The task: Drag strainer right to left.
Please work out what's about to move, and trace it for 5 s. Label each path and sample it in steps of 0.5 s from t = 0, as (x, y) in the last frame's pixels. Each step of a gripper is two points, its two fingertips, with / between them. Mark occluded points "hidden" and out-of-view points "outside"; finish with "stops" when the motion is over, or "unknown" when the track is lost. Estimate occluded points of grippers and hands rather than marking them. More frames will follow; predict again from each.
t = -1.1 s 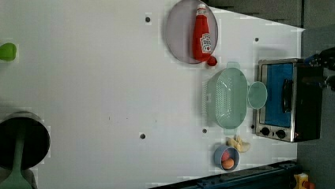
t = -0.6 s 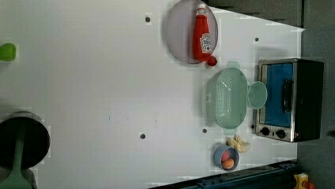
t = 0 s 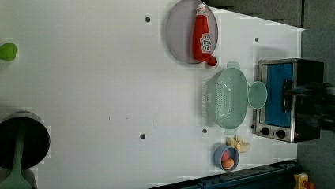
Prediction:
green strainer: (227, 98) (227, 98) (227, 98) (221, 98) (210, 97) (201, 101) (192, 102) (176, 101) (160, 98) (150, 98) (143, 98)
black robot gripper: (284, 92)/(293, 118) (254, 88)/(259, 113) (224, 85)/(225, 107) (209, 85)/(210, 108) (199, 86)/(202, 109) (188, 88)/(191, 113) (175, 89)/(177, 115) (158, 88)/(160, 114) (140, 85)/(143, 112) (131, 88)/(135, 116) (126, 94)/(131, 122)

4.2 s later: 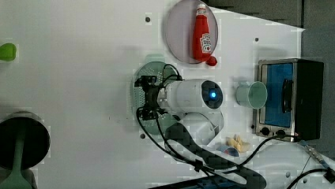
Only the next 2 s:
green strainer: (154, 98) (147, 98) (140, 98) (133, 98) (133, 98)
black robot gripper: (135, 85)/(137, 112) (130, 90)/(133, 118) (125, 96)/(130, 123) (120, 102)/(126, 129) (200, 86)/(211, 117)

